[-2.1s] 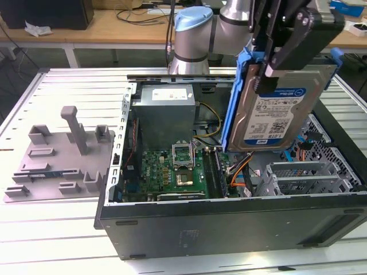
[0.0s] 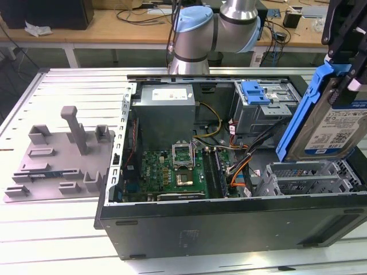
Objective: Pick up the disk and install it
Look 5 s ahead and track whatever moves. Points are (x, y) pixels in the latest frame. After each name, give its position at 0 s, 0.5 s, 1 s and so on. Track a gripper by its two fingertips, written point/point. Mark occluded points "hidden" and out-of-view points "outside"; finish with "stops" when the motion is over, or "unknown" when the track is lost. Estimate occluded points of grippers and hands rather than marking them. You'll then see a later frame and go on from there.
hard disk in blue caddy: (337, 112) (337, 113) (338, 114) (338, 114) (338, 114) (337, 113) (335, 113) (334, 115) (333, 117) (333, 119) (333, 121)
gripper: (323, 88)/(335, 102) (323, 89)/(335, 102) (323, 90)/(335, 103) (323, 90)/(335, 104) (323, 90)/(335, 103) (322, 89)/(334, 103) (321, 90)/(332, 103) (320, 92)/(331, 106) (319, 95)/(330, 108) (319, 97)/(329, 110) (319, 98)/(329, 112)

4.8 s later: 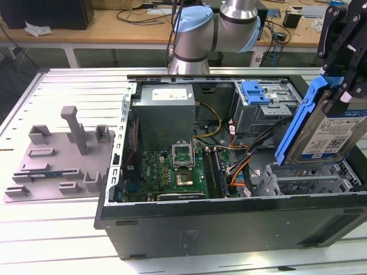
hard disk in blue caddy: (333, 120) (332, 122) (332, 123) (331, 124) (331, 124) (331, 125) (330, 125) (329, 126) (329, 127) stops
gripper: (319, 98)/(330, 111) (318, 99)/(329, 113) (318, 101)/(327, 114) (317, 102)/(327, 115) (317, 102)/(326, 116) (316, 103)/(326, 117) (316, 104)/(325, 118) (315, 105)/(325, 119) (315, 106)/(324, 120) stops

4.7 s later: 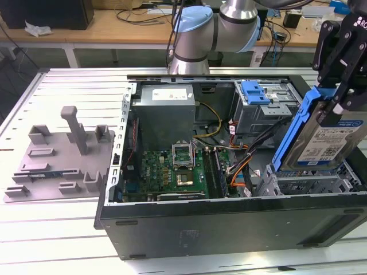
hard disk in blue caddy: (328, 128) (327, 129) (326, 131) (325, 131) (325, 132) (324, 134) (323, 135) (322, 137) (321, 139) (320, 141) (319, 143)
gripper: (314, 108)/(324, 121) (314, 109)/(323, 122) (313, 110)/(322, 124) (313, 112)/(322, 125) (312, 113)/(322, 126) (312, 114)/(321, 128) (311, 116)/(320, 130) (310, 118)/(319, 132) (309, 120)/(318, 134) (308, 122)/(317, 136) (307, 124)/(316, 138)

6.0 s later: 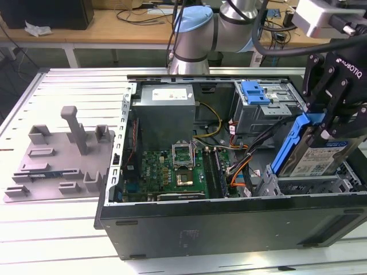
hard disk in blue caddy: (316, 148) (314, 150) (307, 164) (297, 182) stops
gripper: (305, 130)/(313, 143) (304, 132)/(312, 146) (303, 134)/(312, 147) (302, 131)/(314, 150) (301, 130)/(314, 150) (301, 130)/(314, 150) (301, 130)/(314, 150) (301, 130)/(314, 150) (301, 127)/(313, 148) (305, 127)/(315, 147) (313, 130)/(325, 149)

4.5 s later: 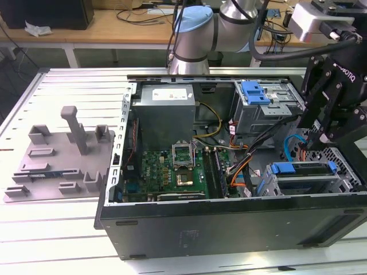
gripper: (305, 127)/(315, 147) (313, 130)/(325, 149) (311, 123)/(322, 141) (310, 117)/(321, 133) (317, 121)/(330, 136) (324, 123)/(339, 137) (322, 117)/(336, 130) (325, 119)/(339, 131) (325, 116)/(339, 128) (325, 116)/(338, 128) (323, 119)/(334, 130)

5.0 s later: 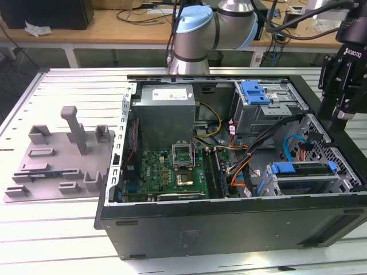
gripper: (323, 119)/(334, 130) (321, 120)/(331, 131) (318, 118)/(327, 128) (317, 119)/(323, 125) (314, 123)/(319, 128) (314, 124)/(319, 129) (317, 125)/(322, 130) (315, 128)/(321, 133) (315, 129)/(320, 134) stops

